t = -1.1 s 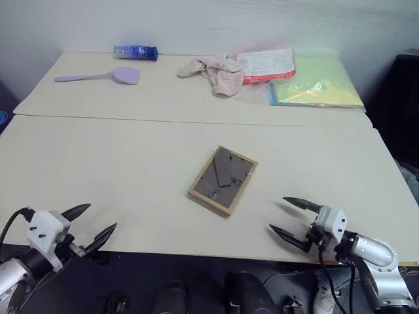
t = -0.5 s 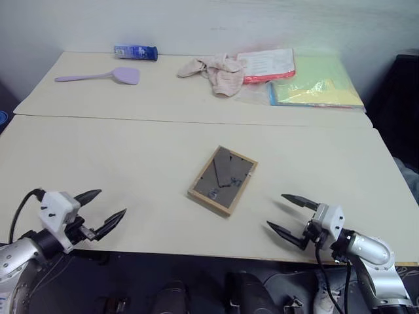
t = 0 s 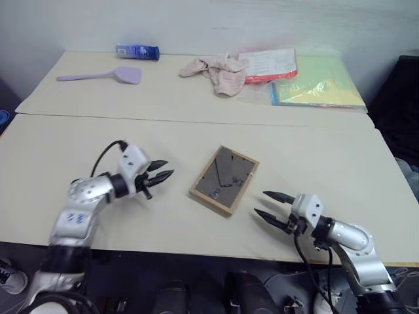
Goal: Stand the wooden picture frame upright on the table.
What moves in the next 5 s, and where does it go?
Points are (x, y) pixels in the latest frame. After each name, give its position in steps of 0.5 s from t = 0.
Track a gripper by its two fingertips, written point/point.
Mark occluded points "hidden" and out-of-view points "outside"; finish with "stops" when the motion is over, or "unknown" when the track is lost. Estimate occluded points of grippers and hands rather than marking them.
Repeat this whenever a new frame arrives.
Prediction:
wooden picture frame: (223, 181) (222, 178) (221, 179) (222, 178) (223, 176) (220, 168) (214, 160) (214, 159) (218, 164) (219, 165) (217, 172)
left gripper: (168, 162)/(175, 170) (196, 177)/(197, 179) (169, 187)/(172, 190) (193, 198)/(196, 197) (211, 188)/(214, 186) (205, 182)/(208, 180) (198, 178)/(201, 176) (198, 178)/(202, 176) (201, 182)/(205, 180) (201, 181)/(205, 178) (198, 186)/(202, 180)
right gripper: (263, 192)/(254, 209) (246, 181)/(245, 182) (250, 177)/(249, 178) (248, 188)/(247, 189) (246, 190)/(246, 191) (246, 170)/(241, 183) (235, 155)/(228, 181) (219, 158)/(212, 186) (222, 146)/(211, 171) (227, 152)/(220, 182) (231, 156)/(227, 179)

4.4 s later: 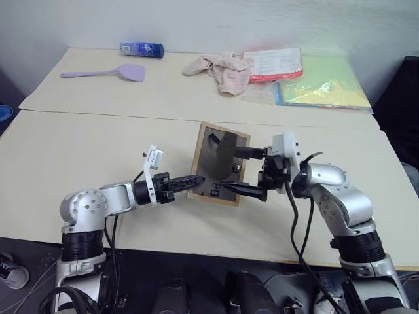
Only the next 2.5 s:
wooden picture frame: (219, 164) (217, 171) (215, 178) (211, 160) (216, 161) (218, 162)
left gripper: (202, 180)/(206, 178) (199, 185)/(202, 180) (196, 189)/(199, 182) (151, 166)/(155, 157) (155, 184)/(164, 213) (152, 182)/(161, 210)
right gripper: (226, 151)/(219, 183) (230, 155)/(226, 180) (235, 159)/(233, 176) (237, 151)/(233, 166) (226, 178)/(222, 187) (227, 179)/(221, 189)

